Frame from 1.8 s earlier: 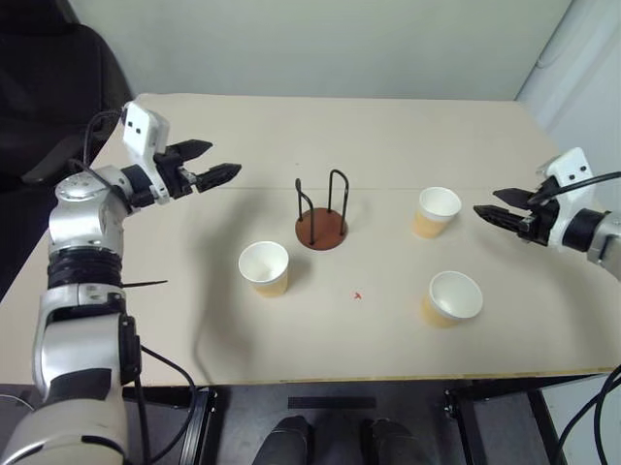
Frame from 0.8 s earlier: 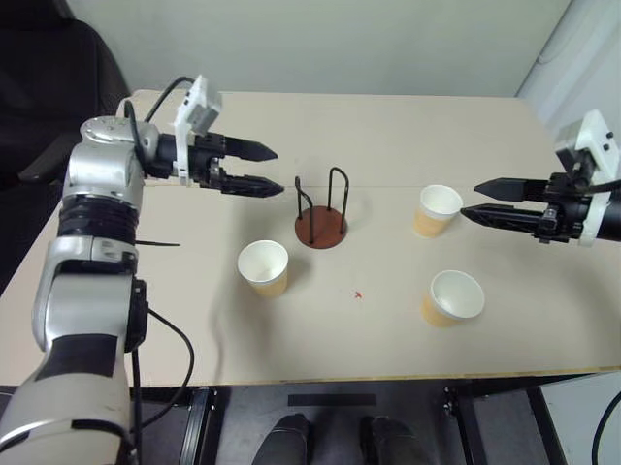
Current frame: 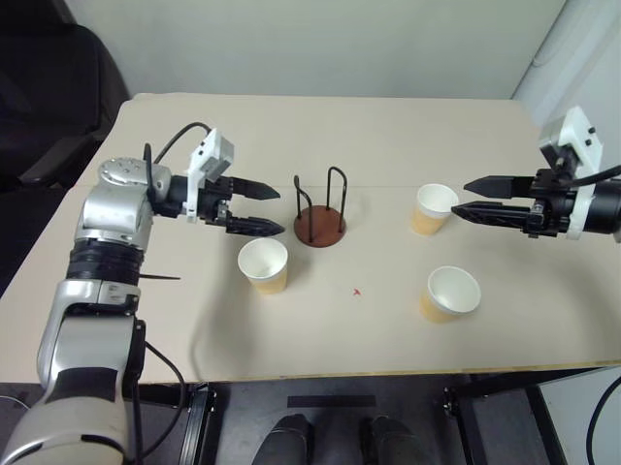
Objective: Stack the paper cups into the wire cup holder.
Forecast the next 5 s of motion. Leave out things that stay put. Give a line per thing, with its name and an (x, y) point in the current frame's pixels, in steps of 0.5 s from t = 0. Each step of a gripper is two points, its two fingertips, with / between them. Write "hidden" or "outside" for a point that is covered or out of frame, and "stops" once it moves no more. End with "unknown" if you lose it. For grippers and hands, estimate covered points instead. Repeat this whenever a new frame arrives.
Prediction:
wire cup holder with wooden base: (321, 214) (321, 214) (321, 214) (321, 214) (322, 212) (325, 211) (344, 210) (353, 234) (357, 255) (359, 262) (361, 265)
left gripper: (281, 196)/(286, 230) (290, 207)/(297, 238) (303, 202)/(316, 231) (312, 202)/(325, 225) (317, 205)/(324, 215) (321, 206)/(325, 211) (338, 205)/(341, 210) (347, 228)/(349, 232) (352, 249)/(354, 253) (354, 256)/(355, 261) (360, 249)/(356, 283)
right gripper: (463, 187)/(450, 209) (463, 188)/(450, 209) (464, 189)/(451, 211) (466, 188)/(452, 210) (467, 188)/(453, 209) (467, 189)/(453, 210) (468, 193)/(456, 217) (471, 200)/(459, 227) (473, 204)/(463, 233) stops

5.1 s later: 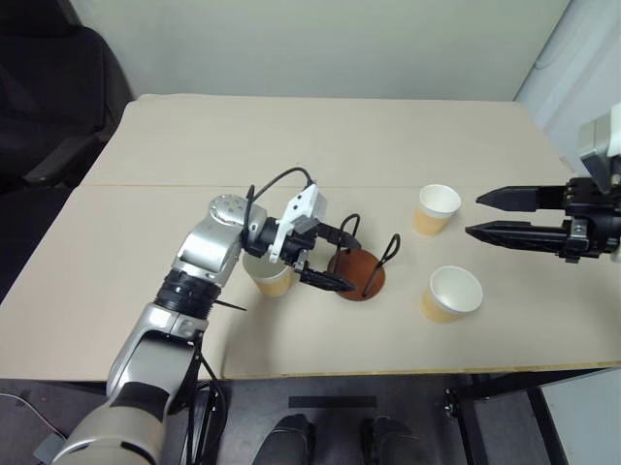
paper cup: (436, 210) (436, 210) (436, 210) (436, 210) (436, 210) (436, 210) (432, 209) (431, 208) (431, 208) (421, 198) (409, 186)
left gripper: (362, 247)/(356, 288) (355, 260)/(347, 302) (351, 267)/(342, 311) (344, 252)/(334, 295) (336, 238)/(326, 281) (316, 208)/(310, 251) (304, 195)/(300, 239) (278, 187)/(277, 232) (272, 185)/(272, 231) (274, 187)/(274, 231) (278, 188)/(277, 233)
right gripper: (475, 201)/(465, 230) (475, 201)/(465, 229) (475, 200)/(464, 228) (472, 198)/(462, 227) (468, 200)/(457, 228) (469, 198)/(457, 225) (459, 210)/(450, 235) (449, 202)/(442, 227) (439, 204)/(434, 227) (428, 199)/(423, 220) (418, 192)/(412, 211)

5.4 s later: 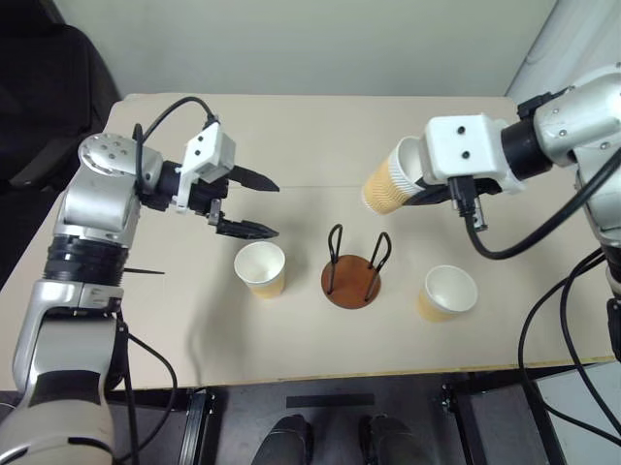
paper cup: (399, 176) (372, 202) (360, 243) (357, 261) stops
paper cup: (447, 293) (447, 293) (447, 293) (447, 293) (447, 293) (447, 293) (447, 293) (447, 292) (443, 250) (417, 202) (383, 207)
left gripper: (280, 190)/(279, 233) (284, 190)/(282, 234) (285, 191)/(284, 234) (286, 192)/(285, 234) (289, 194)/(288, 237) (292, 194)/(289, 238) (288, 195)/(284, 238) (285, 196)/(281, 238) (287, 196)/(283, 238) (291, 197)/(287, 239) (293, 197)/(289, 239)
right gripper: (409, 186)/(403, 203) (387, 216)/(383, 231) (377, 232)/(381, 253) (365, 202)/(371, 239) (404, 225)/(409, 271) (440, 274)/(445, 317) (440, 288)/(446, 326) (440, 297)/(441, 318) (442, 260)/(438, 273) (420, 213)/(414, 228) (385, 220)/(381, 234)

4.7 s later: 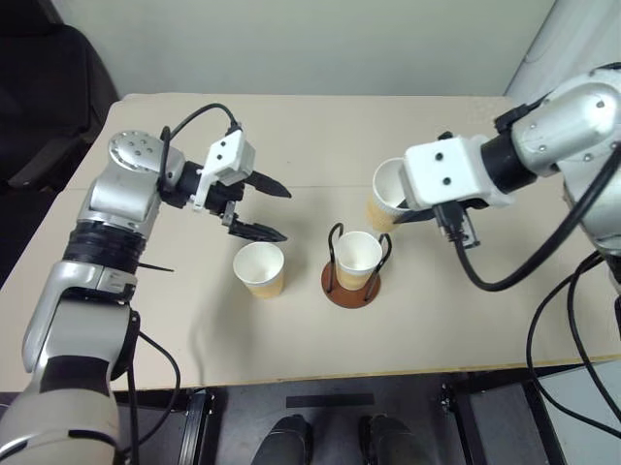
paper cup: (395, 195) (375, 215) (369, 231) (365, 242) (361, 254) stops
paper cup: (261, 268) (261, 268) (261, 268) (261, 268) (261, 268) (261, 268) (261, 268) (261, 268) (261, 268) (263, 274) (270, 244)
left gripper: (292, 197)/(288, 239) (294, 197)/(290, 239) (290, 197)/(285, 239) (282, 196)/(278, 237) (275, 195)/(270, 236) (276, 207)/(269, 247) (279, 218)/(270, 258) (281, 229)/(271, 264) (280, 241)/(271, 269) (274, 245)/(278, 258) (281, 214)/(286, 227)
right gripper: (397, 207)/(392, 223) (377, 228)/(373, 242) (370, 219)/(366, 240) (363, 189)/(359, 223) (356, 160)/(352, 205) (371, 168)/(364, 214) (382, 182)/(374, 227) (393, 203)/(387, 246) (392, 208)/(389, 254) (394, 218)/(393, 263) (400, 229)/(403, 273)

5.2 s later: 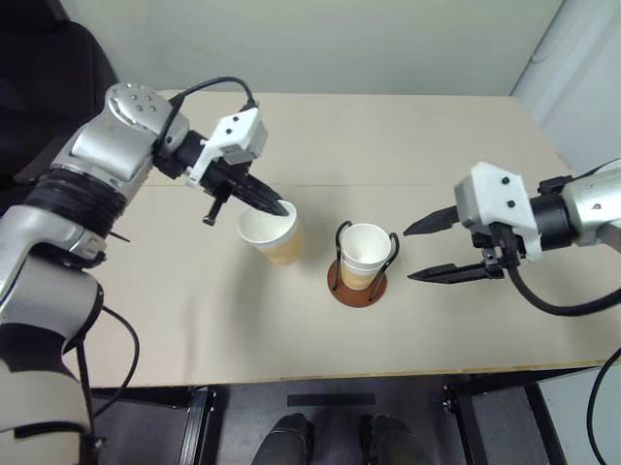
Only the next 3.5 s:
paper cup: (273, 232) (320, 182) (352, 188) (359, 200) (360, 220) (362, 229) (365, 238) (361, 240)
left gripper: (284, 201)/(289, 215) (330, 143)/(338, 161) (364, 149)/(370, 168) (374, 163)/(378, 181) (375, 183)/(378, 200) (380, 156)/(381, 183) (386, 129)/(384, 166) (350, 96)/(352, 136)
right gripper: (403, 233)/(407, 277) (402, 235)/(407, 278) (402, 241)/(405, 284) (405, 244)/(407, 287) (408, 245)/(409, 288) (409, 240)/(410, 282) (411, 235)/(410, 276) (414, 222)/(410, 261)

